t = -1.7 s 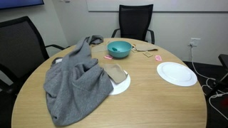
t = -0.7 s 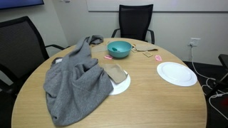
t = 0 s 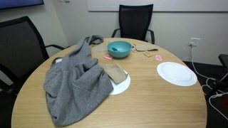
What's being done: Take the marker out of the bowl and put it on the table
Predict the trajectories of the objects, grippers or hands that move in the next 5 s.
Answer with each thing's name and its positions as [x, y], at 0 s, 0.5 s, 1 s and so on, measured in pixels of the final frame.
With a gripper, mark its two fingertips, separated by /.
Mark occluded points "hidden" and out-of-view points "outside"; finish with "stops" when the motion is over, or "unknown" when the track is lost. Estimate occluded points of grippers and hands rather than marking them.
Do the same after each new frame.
gripper: outside outside outside outside outside outside outside [142, 3]/[133, 8] [137, 12]/[128, 16] [133, 21]/[126, 27] [131, 30]/[124, 36]

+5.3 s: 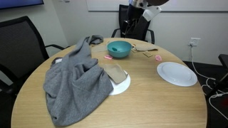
green-capped marker: [120, 52] [120, 52] [120, 52] [120, 52] [120, 52] [120, 52] [119, 49] [118, 45] [121, 38] [131, 32] [137, 30]
gripper: [131, 31]/[124, 37] [130, 34]/[123, 40] [127, 38]/[120, 44] [125, 43]/[118, 48] [124, 45]/[117, 51] [123, 48]/[116, 53] [120, 51]/[117, 53] [118, 48]/[117, 48] [120, 38]/[118, 39] [130, 31]/[129, 32] [138, 30]/[138, 32]

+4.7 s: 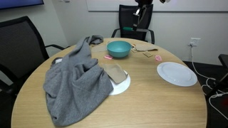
green-capped marker: [136, 30] [138, 31] [140, 33] [141, 39] [141, 45] [143, 53] [146, 66] [144, 77] [140, 85] [140, 90] [141, 91]
gripper: [135, 29]/[134, 30] [139, 31]/[139, 32] [139, 31]/[139, 32] [137, 29]/[138, 30] [133, 38]/[135, 39] [142, 53]/[145, 54] [146, 66]/[149, 67] [143, 76]/[146, 77] [140, 84]/[143, 85] [135, 85]/[142, 89] [130, 66]/[149, 73]

